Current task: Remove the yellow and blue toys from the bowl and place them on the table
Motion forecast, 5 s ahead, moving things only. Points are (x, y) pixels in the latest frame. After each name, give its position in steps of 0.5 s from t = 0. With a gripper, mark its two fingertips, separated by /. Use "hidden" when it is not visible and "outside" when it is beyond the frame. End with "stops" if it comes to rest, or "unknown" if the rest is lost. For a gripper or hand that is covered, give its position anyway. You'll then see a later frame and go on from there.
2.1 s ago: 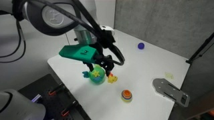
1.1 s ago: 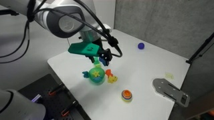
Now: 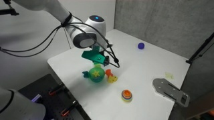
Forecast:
green translucent bowl: (97, 75) (97, 75) (97, 75) (97, 75) (97, 75) (98, 75) (98, 74) (100, 71) (103, 70) (105, 67) (105, 70)
yellow star toy: (96, 74) (96, 74) (96, 74) (96, 74) (97, 74) (97, 74) (98, 72) (98, 69) (100, 68) (102, 65) (103, 68)
light blue animal toy: (97, 78) (97, 78) (97, 78) (97, 78) (97, 78) (98, 77) (99, 76) (101, 73) (103, 72) (105, 69) (105, 72)
gripper: (104, 66)/(94, 62) (103, 70)/(93, 66) (102, 73)/(93, 70) (101, 74)/(93, 71) (99, 74)/(95, 73) (97, 72)/(96, 72) (97, 71)/(96, 70) (99, 66)/(98, 66) (101, 66)/(100, 66) (103, 61)/(102, 61) (103, 68)/(102, 67)

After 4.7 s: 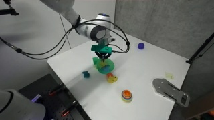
green translucent bowl: (105, 66) (105, 72) (105, 77) (120, 73) (117, 72) (113, 82) (111, 92) (113, 92) stops
yellow star toy: (103, 64) (103, 69) (103, 75) (117, 71) (115, 70) (108, 82) (101, 95) (98, 99) stops
light blue animal toy: (106, 68) (105, 74) (105, 79) (121, 74) (118, 74) (113, 84) (110, 93) (112, 92) stops
gripper: (103, 61)/(102, 61) (101, 70)/(100, 70) (103, 73)/(102, 72) (118, 68)/(117, 68) (116, 67)/(115, 67) (110, 67)/(105, 66) (112, 68)/(102, 65) (113, 68)/(103, 64) (112, 65)/(102, 62) (115, 61)/(104, 58) (118, 62)/(107, 58)

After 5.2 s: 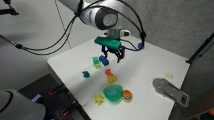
green translucent bowl: (113, 93) (113, 95) (113, 96) (113, 98) (113, 98) (113, 98) (113, 98) (113, 98) (113, 98) (114, 96) (114, 94)
gripper: (118, 63)/(107, 59) (118, 75)/(108, 68) (118, 87)/(110, 77) (117, 87)/(109, 78) (118, 95)/(111, 85) (117, 100)/(111, 89) (117, 100)/(111, 90) (116, 101)/(111, 91) (116, 100)/(112, 92) (115, 97)/(113, 93) (113, 90)/(112, 88)

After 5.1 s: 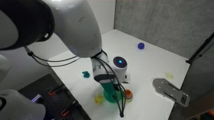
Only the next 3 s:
light blue animal toy: hidden hidden (104, 75) (98, 86) (97, 88) stops
gripper: (113, 88)/(112, 86) (113, 81)/(111, 79) (107, 75)/(105, 73) (106, 76)/(100, 71) (108, 69)/(99, 63) (111, 64)/(102, 58) (106, 58)/(97, 52)

